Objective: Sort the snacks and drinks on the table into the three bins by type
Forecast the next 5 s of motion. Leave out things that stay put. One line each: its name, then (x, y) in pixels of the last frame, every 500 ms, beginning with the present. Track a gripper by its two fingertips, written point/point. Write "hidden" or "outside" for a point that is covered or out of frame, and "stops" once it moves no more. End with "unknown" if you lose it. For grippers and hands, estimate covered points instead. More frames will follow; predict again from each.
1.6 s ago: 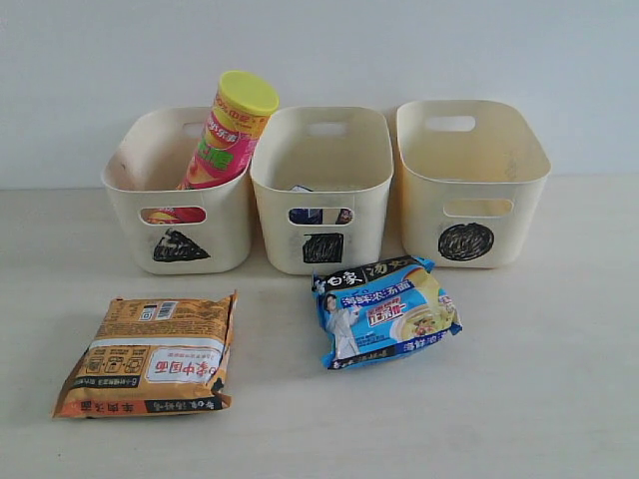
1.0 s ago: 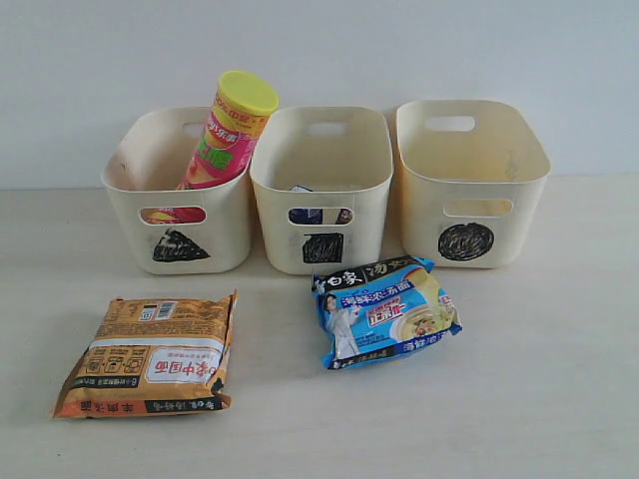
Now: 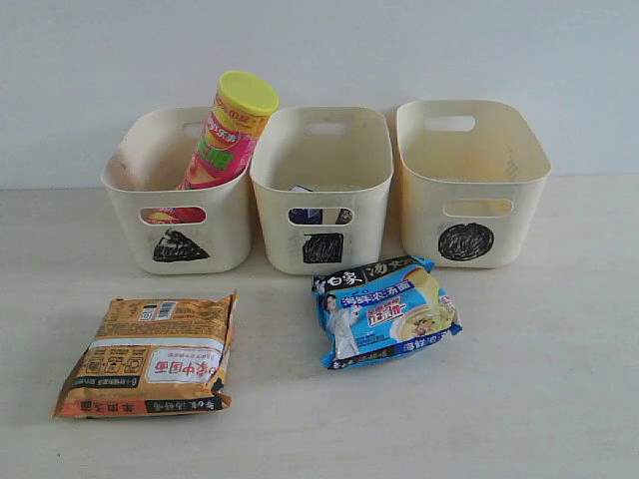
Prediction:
blue noodle packet: (385, 312) (385, 312) (385, 312) (385, 312) (385, 312) (385, 312) (385, 312) (385, 312) (385, 312) (393, 268) (400, 224)
robot's right gripper: outside outside outside outside outside (563, 209)/(563, 209) (492, 236)/(495, 236) (429, 275)/(481, 290) (379, 295)/(429, 309) (377, 311)/(397, 318) (374, 236)/(394, 240)

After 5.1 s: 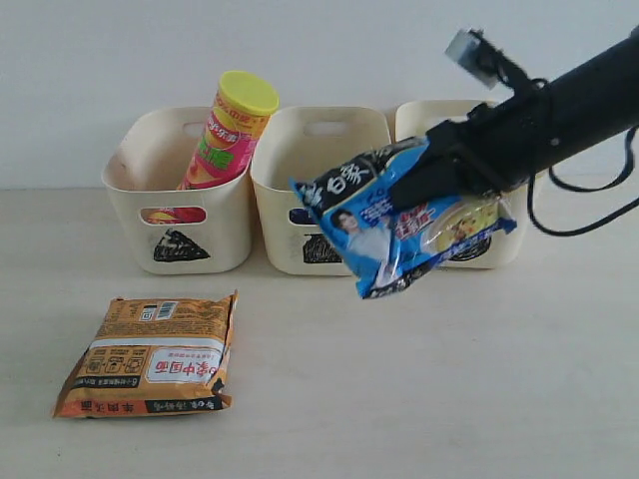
blue noodle packet: (401, 216) (432, 160) (462, 104) (464, 142) (466, 181) (466, 189) stops
orange noodle packet: (152, 357) (152, 357) (152, 357) (152, 357) (152, 357) (152, 357) (152, 357) (152, 357) (152, 357) (152, 357) (138, 363)
robot's right gripper: (387, 207)/(407, 211) (445, 82)/(468, 87) (457, 97)/(480, 99) (450, 109)/(500, 112) (449, 91)/(500, 92) (491, 99)/(491, 99) (391, 200)/(391, 200) (268, 275)/(318, 271) (226, 304)/(292, 315) (193, 321)/(258, 330) (156, 325)/(221, 336)

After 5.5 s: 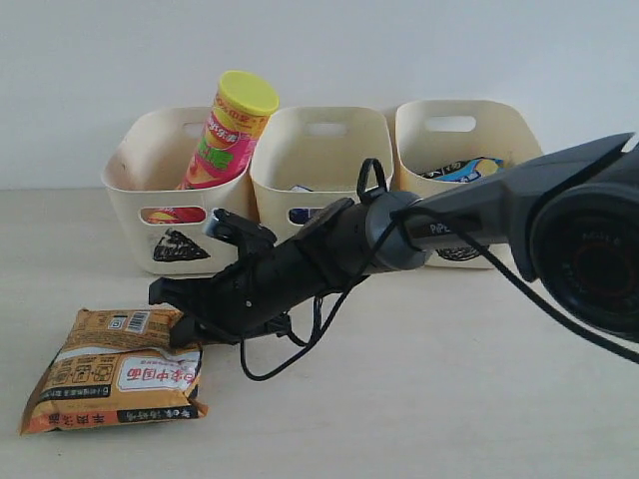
orange noodle packet: (121, 370) (144, 326) (175, 266) (230, 165) (409, 149) (544, 373) (544, 373) (544, 373) (544, 373) (540, 373) (518, 372)
robot's right gripper: (177, 342)/(178, 343) (177, 290)/(177, 290) (175, 204)/(175, 204) (232, 90)/(232, 90) outside (469, 33)/(475, 39) (554, 112)/(601, 115) (554, 249)/outside (560, 346)/outside (549, 354)/(631, 380) (511, 362)/(581, 383)

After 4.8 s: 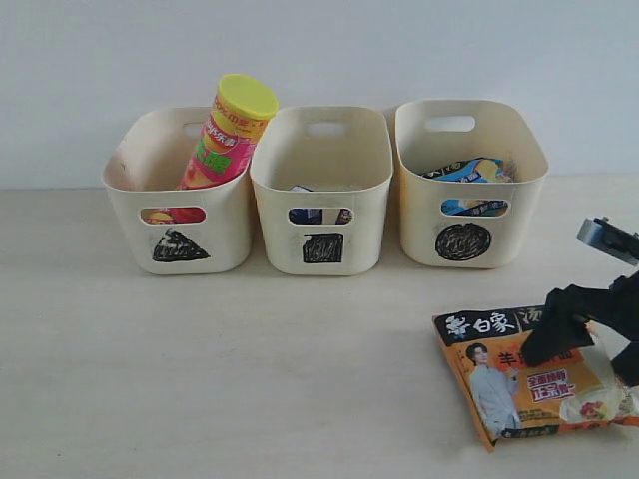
orange noodle packet: (534, 373) (494, 369) (459, 327) (448, 213) (458, 91) (485, 112) (459, 165) (464, 185) stops
robot's right gripper: (524, 362)/(600, 386) (507, 373)/(537, 382) (484, 331)/(498, 337) (456, 232)/(466, 241) (499, 69)/(514, 77) (515, 109)/(530, 113) (472, 98)/(525, 105) (540, 81)/(540, 80) outside outside outside

